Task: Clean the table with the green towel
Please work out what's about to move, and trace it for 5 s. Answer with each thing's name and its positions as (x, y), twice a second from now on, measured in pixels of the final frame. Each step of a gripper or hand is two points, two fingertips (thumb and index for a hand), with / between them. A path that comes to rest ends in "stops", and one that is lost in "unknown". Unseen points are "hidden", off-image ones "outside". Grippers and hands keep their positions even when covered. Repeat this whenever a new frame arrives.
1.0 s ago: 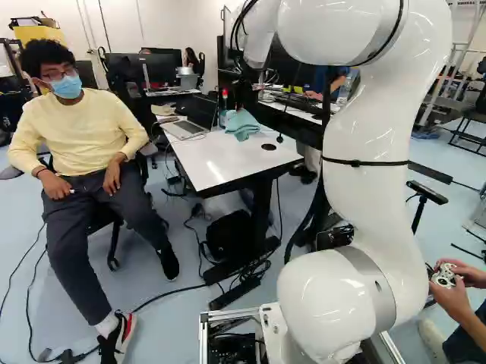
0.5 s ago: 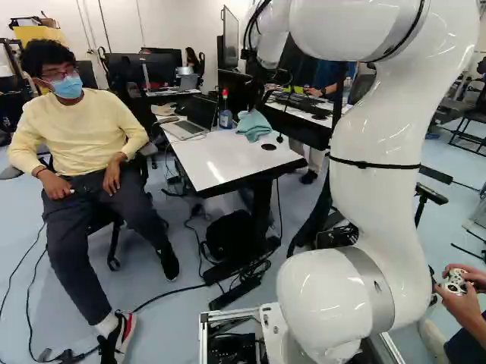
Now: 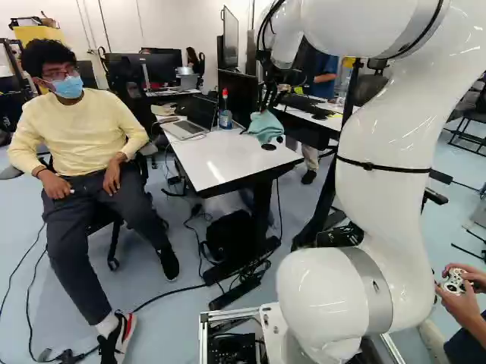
green towel: (265, 126) (273, 125) (279, 124) (279, 124) (275, 149) stops
white game controller: (455, 281) (454, 282) (453, 282) (454, 282) (455, 282) (455, 282) (455, 282) (454, 281) (447, 275) stops
seated person's left hand: (72, 187)/(69, 193) (73, 187)/(71, 193) (77, 187)/(74, 193) (95, 185)/(91, 190) (104, 184)/(99, 189) (102, 184)/(98, 189) (101, 184)/(97, 189) (83, 168)/(84, 174) (89, 185)/(86, 191) (88, 175)/(84, 181) (83, 156)/(79, 162)
seated person's right hand: (104, 187)/(111, 195) (106, 186)/(113, 194) (110, 184)/(118, 191) (126, 177)/(135, 184) (133, 172)/(143, 180) (131, 173)/(140, 181) (130, 173)/(140, 181) (130, 173)/(140, 180) (130, 174)/(140, 181) (128, 175)/(137, 183) (125, 177)/(134, 185)
operator's left hand: (466, 283)/(436, 285) (462, 283)/(437, 287) (460, 282)/(438, 288) (460, 282)/(438, 288) (461, 284)/(438, 288) (462, 283)/(438, 286) (463, 283)/(438, 285) (462, 281)/(438, 285) (451, 274)/(435, 280) stops
operator's right hand: (462, 275)/(444, 271) (461, 275)/(444, 271) (462, 274)/(443, 271) (463, 271)/(443, 271) (462, 270)/(443, 271) (459, 271)/(443, 271) (457, 271)/(443, 270) (457, 270)/(441, 269) (451, 265)/(435, 264) stops
robot's right gripper: (261, 117)/(264, 117) (272, 117)/(275, 117) (277, 114)/(280, 115) (277, 114)/(280, 115) (273, 113)/(284, 115) (266, 109)/(294, 113) (266, 109)/(294, 113) (266, 109)/(294, 113) (266, 109)/(294, 113) (265, 111)/(293, 115) (263, 114)/(291, 118)

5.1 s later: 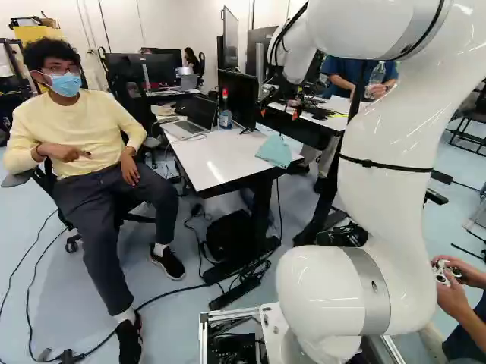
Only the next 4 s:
white game controller: (446, 272) (450, 275) (455, 281) (461, 284) (466, 286) hidden hidden hidden hidden
seated person's left hand: (82, 152)/(78, 158) (81, 132)/(86, 138) (89, 200)/(96, 210) (98, 194)/(101, 202) (106, 189)/(105, 195) stops
operator's left hand: (447, 273)/(434, 279) (451, 276)/(437, 283) (457, 281)/(440, 287) (456, 285)/(442, 292) (456, 289)/(445, 297) (461, 292)/(446, 300) (463, 295)/(448, 303) stops
operator's right hand: (447, 264)/(433, 262) (452, 266)/(436, 264) (461, 271)/(442, 269) (465, 273)/(449, 272) (469, 275)/(454, 274) outside outside outside outside
robot's right gripper: (263, 115)/(291, 119) (261, 121)/(288, 125) (258, 130)/(286, 132) (255, 141)/(284, 142) (252, 150)/(283, 151) (251, 158)/(283, 158) (251, 164)/(283, 162) stops

